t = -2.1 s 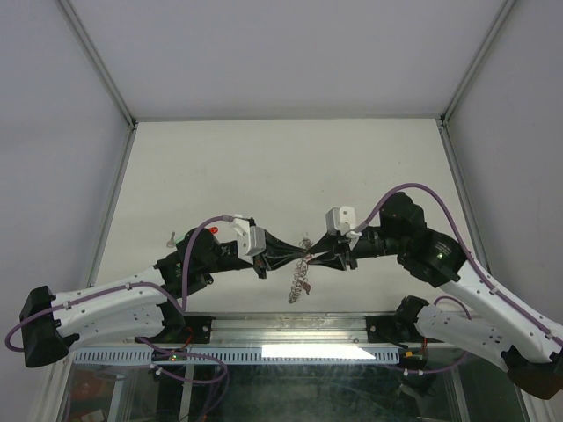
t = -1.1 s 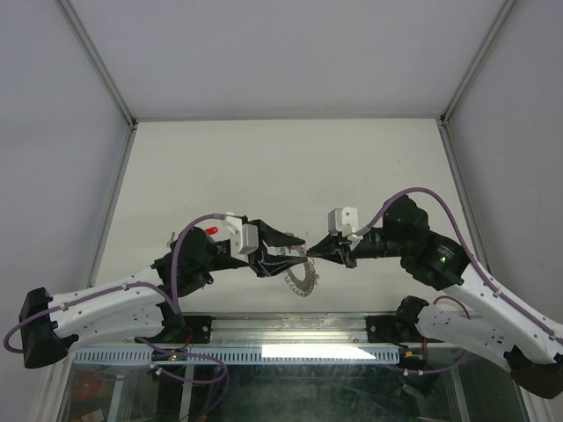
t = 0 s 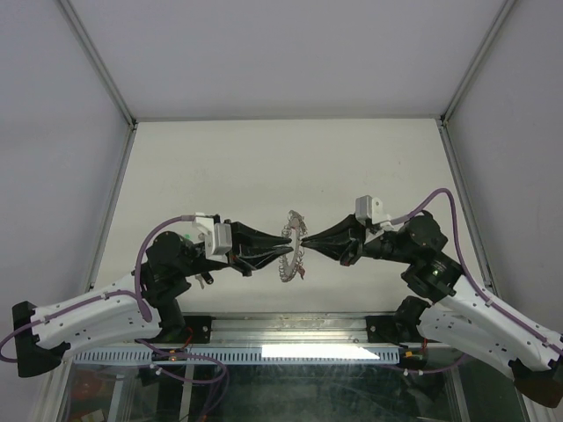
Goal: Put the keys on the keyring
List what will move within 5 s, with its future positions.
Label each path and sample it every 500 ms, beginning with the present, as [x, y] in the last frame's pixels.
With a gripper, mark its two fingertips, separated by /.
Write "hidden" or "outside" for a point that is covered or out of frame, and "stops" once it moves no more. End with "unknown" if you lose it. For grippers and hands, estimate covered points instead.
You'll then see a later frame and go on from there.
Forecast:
large metal keyring disc with wire loops: [292, 246] [292, 245] [292, 238] [295, 238] [298, 243] [295, 265] [295, 275] [297, 269] [300, 276] stops
robot's left gripper: [292, 241]/[293, 247] [297, 243]/[298, 249] [295, 239]/[296, 249] [296, 239]/[297, 250] [301, 237]/[302, 249] [289, 234]/[291, 244] [283, 248]/[286, 258] [287, 253]/[290, 264] [290, 254]/[293, 267] [294, 257]/[296, 268] [298, 263]/[299, 270]
robot's right gripper: [301, 240]/[301, 240] [302, 239]/[302, 239] [307, 238]/[307, 238] [312, 228]/[312, 228] [309, 228]/[309, 228] [299, 245]/[299, 245] [301, 264]/[301, 264] [299, 259]/[299, 259] [300, 261]/[300, 261] [300, 264]/[300, 264] [300, 266]/[300, 266]

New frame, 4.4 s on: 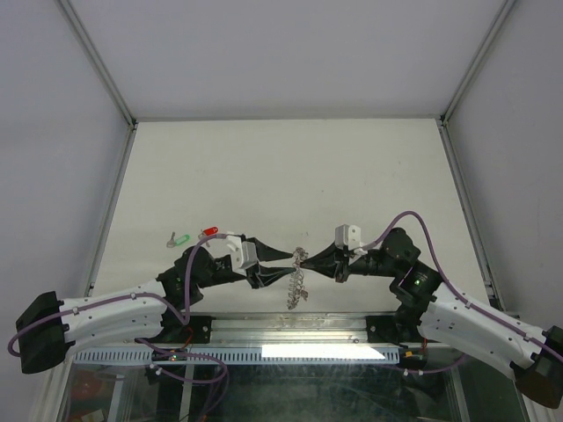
large metal keyring disc with wire loops: [297, 278] [298, 279] [298, 280] [299, 281] [301, 281] [297, 284] [288, 292] stops
robot's left gripper: [294, 256]/[296, 268] [298, 263]/[299, 271] [299, 262]/[300, 269] [299, 264]/[299, 271] [300, 267]/[301, 270] [301, 267]/[301, 268] [300, 265]/[301, 266] [297, 261]/[298, 264] [288, 241]/[293, 249] [284, 237]/[295, 248] [296, 247]/[309, 260]
robot's right gripper: [300, 264]/[300, 264] [300, 266]/[300, 266] [300, 269]/[300, 269] [301, 269]/[301, 269] [301, 269]/[301, 269] [301, 271]/[301, 266] [306, 272]/[306, 264] [309, 262]/[312, 254] [315, 247]/[321, 242] [325, 239]/[332, 238] [328, 247]/[335, 248]

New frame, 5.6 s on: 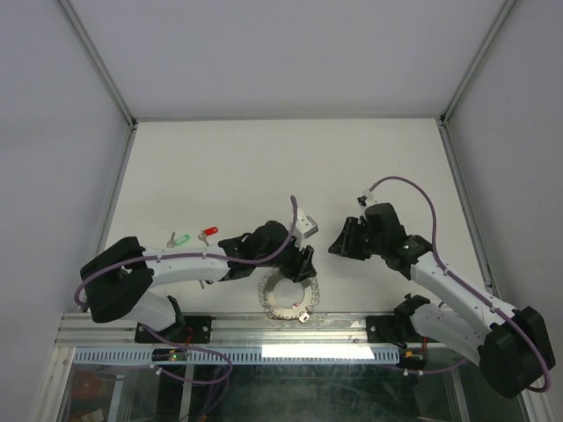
robot's left gripper: [307, 264]/[316, 274] [313, 277]/[319, 284] [313, 282]/[319, 288] [318, 284]/[319, 284] [318, 281]/[318, 282] [315, 277]/[320, 284] [316, 281]/[321, 288] [318, 284]/[321, 287] [320, 284]/[321, 285] [315, 283]/[315, 283] [309, 281]/[309, 282]
robot's right gripper: [330, 249]/[336, 250] [332, 250]/[338, 251] [332, 249]/[339, 251] [333, 253]/[340, 254] [335, 255]/[341, 256] [335, 257]/[341, 258] [334, 257]/[341, 258] [334, 257]/[341, 258] [335, 257]/[341, 258] [330, 252]/[338, 252] [319, 265]/[323, 260]

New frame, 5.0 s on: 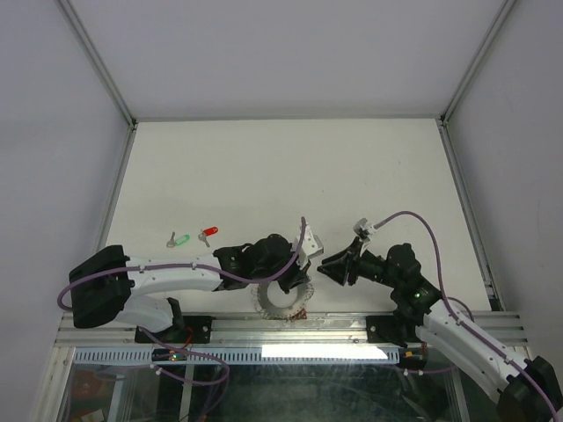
large metal keyring disc with wire loops: [282, 293] [282, 293] [282, 293] [282, 293] [283, 293] [284, 295] [285, 288] [287, 278] [287, 275] [292, 276] [293, 275]
robot's left gripper: [308, 280]/[309, 281] [306, 279]/[307, 281] [306, 280]/[311, 289] [305, 269]/[311, 277] [304, 273]/[310, 280] [308, 275]/[309, 276] [306, 266]/[307, 267] [297, 256]/[297, 258] [296, 261]/[297, 262] stops
robot's right gripper: [317, 268]/[321, 262] [315, 266]/[320, 261] [335, 251]/[342, 252] [336, 257]/[343, 258] [334, 258]/[342, 259] [333, 259]/[340, 260] [329, 252]/[332, 252] [322, 238]/[328, 235] [308, 253]/[311, 244] [304, 269]/[305, 261] [298, 275]/[298, 269]

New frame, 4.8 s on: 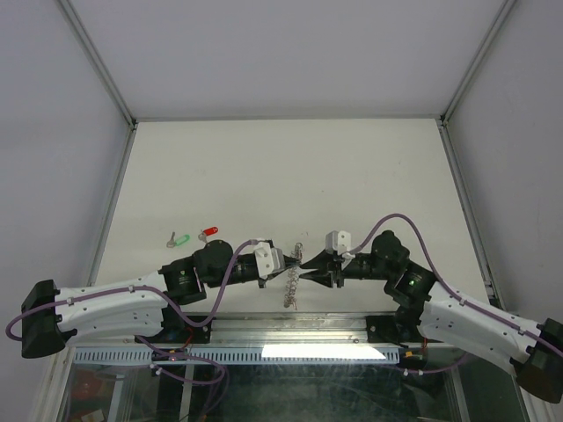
large metal keyring disc with wire loops: [293, 275] [293, 275] [294, 275] [293, 276] [296, 277] [296, 279] [297, 281] [300, 272] stops
robot's left gripper: [299, 262]/[300, 263] [300, 263]/[300, 264] [301, 263]/[301, 264] [301, 265]/[301, 266] [302, 266]/[302, 267] [302, 267]/[303, 268] [301, 257]/[304, 271] [297, 257]/[299, 275] [298, 262]/[300, 272] stops
robot's right gripper: [299, 275]/[299, 268] [297, 275]/[297, 269] [298, 272]/[298, 267] [298, 270]/[299, 265] [298, 274]/[298, 270] [298, 272]/[298, 272] [299, 272]/[299, 272] [301, 265]/[301, 265] stops

